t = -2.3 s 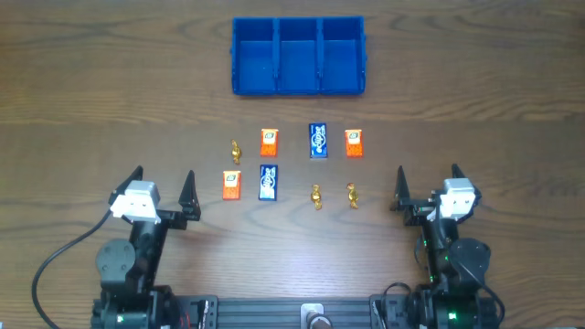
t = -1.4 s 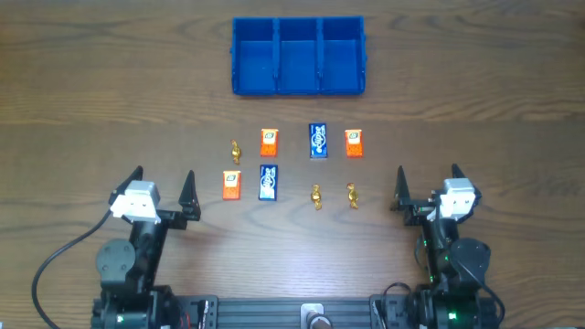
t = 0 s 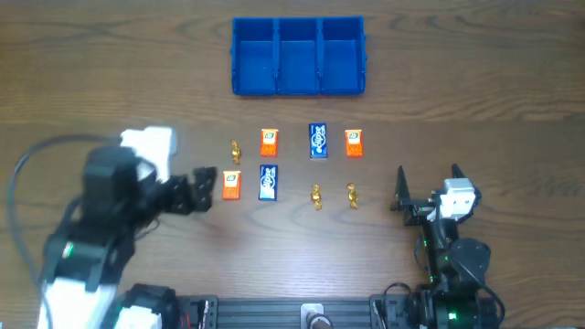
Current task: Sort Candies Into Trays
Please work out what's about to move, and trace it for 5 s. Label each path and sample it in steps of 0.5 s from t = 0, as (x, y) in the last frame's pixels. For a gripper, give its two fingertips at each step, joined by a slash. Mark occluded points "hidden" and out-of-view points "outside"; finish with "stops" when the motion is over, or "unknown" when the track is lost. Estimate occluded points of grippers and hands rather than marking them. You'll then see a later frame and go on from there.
orange Tic Tac box: (231, 185) (231, 185) (231, 185) (231, 185) (231, 185) (231, 185) hidden hidden hidden (250, 48) (251, 55)
robot's left gripper: (174, 156)/(221, 165) (209, 175)/(252, 174) (215, 182)/(254, 180) (219, 182)/(251, 180) (223, 183)/(252, 182) (231, 181)/(246, 181) (237, 164)/(250, 163) (253, 42)/(270, 41) (246, 42)/(261, 42) (248, 38)/(263, 37) (250, 48)/(264, 48)

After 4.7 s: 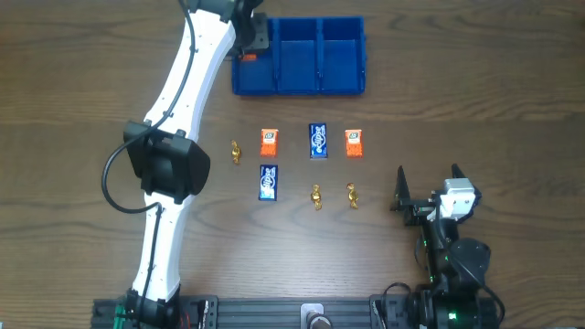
orange Tic Tac box: (250, 48) (251, 60) (253, 72) (253, 75) (253, 75) (253, 75) (253, 75) (253, 75) (253, 75) (252, 75) hidden
orange Tic Tac box: (269, 143) (269, 143) (269, 143) hidden hidden hidden hidden hidden hidden (261, 72) (264, 74)
robot's left gripper: (248, 38)/(263, 37) (249, 48)/(268, 47) (250, 37)/(295, 40) (252, 130)/(292, 134) (256, 139)/(294, 142) (261, 142)/(294, 145) (272, 143)/(288, 144) (273, 118)/(287, 119) (245, 18)/(261, 16) (249, 44)/(272, 42) (286, 61)/(322, 60)

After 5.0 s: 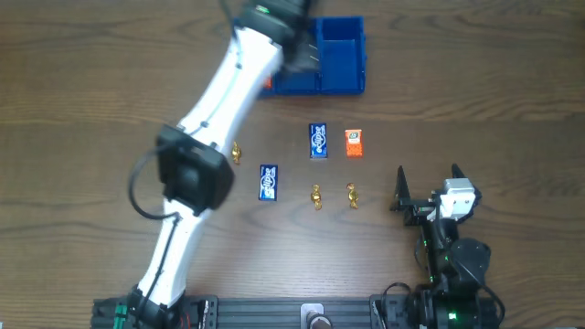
orange Tic Tac box: (354, 143) (354, 143) (354, 143) (353, 141) (353, 138) (345, 123) (312, 99) (280, 74) (253, 57) (250, 68) (247, 68)
robot's left gripper: (286, 61)/(322, 60) (350, 134)/(384, 138) (345, 138)/(378, 140) (346, 142)/(376, 144) (356, 142)/(369, 143) (346, 92)/(361, 93) (257, 16)/(273, 16) (254, 39)/(268, 40) (255, 49)/(269, 49) (242, 43)/(283, 44) outside

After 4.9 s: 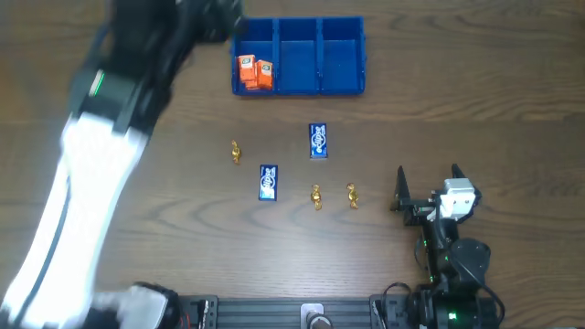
robot's left gripper: outside (115, 108)/(174, 112) (138, 160)/(187, 162) stops
robot's right gripper: (402, 167)/(451, 164) (402, 167)/(451, 164) (402, 167)/(451, 164) (402, 167)/(451, 164) (402, 167)/(451, 164) (406, 161)/(454, 160) (383, 119)/(429, 117) (264, 151)/(307, 144) (250, 184)/(291, 180) (259, 185)/(277, 184) (265, 182)/(277, 181)

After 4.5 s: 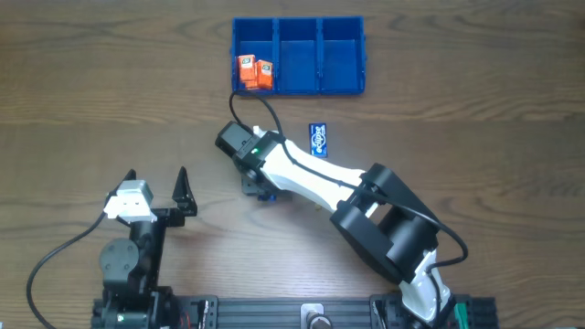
blue Eclipse gum pack: (268, 183) hidden hidden hidden hidden (297, 72) stops
robot's right gripper: (259, 185)/(277, 184) (265, 182)/(277, 181) (283, 69)/(298, 69) (296, 36)/(309, 36) (289, 54)/(310, 52) (285, 48)/(324, 45) (305, 121)/(343, 119) (307, 147)/(342, 147) (304, 146)/(330, 146) (307, 146)/(328, 146) (313, 146)/(324, 146)

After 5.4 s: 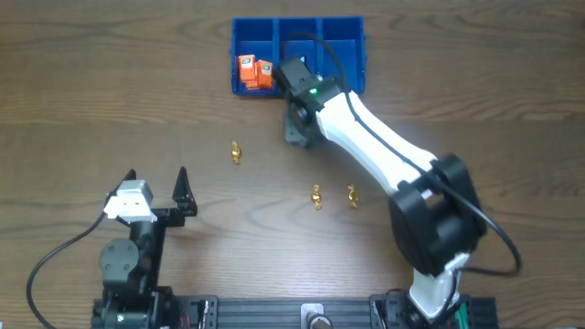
blue Eclipse gum pack: hidden hidden (298, 57) (297, 62) (296, 68) stops
robot's right gripper: (299, 129)/(311, 128) (283, 34)/(298, 34) (294, 47)/(306, 48) (292, 54)/(306, 55) (275, 57)/(317, 57) (221, 106)/(266, 98) (221, 148)/(260, 141) (228, 153)/(256, 149) (237, 153)/(245, 152) (250, 136)/(257, 135) (331, 29)/(339, 30)

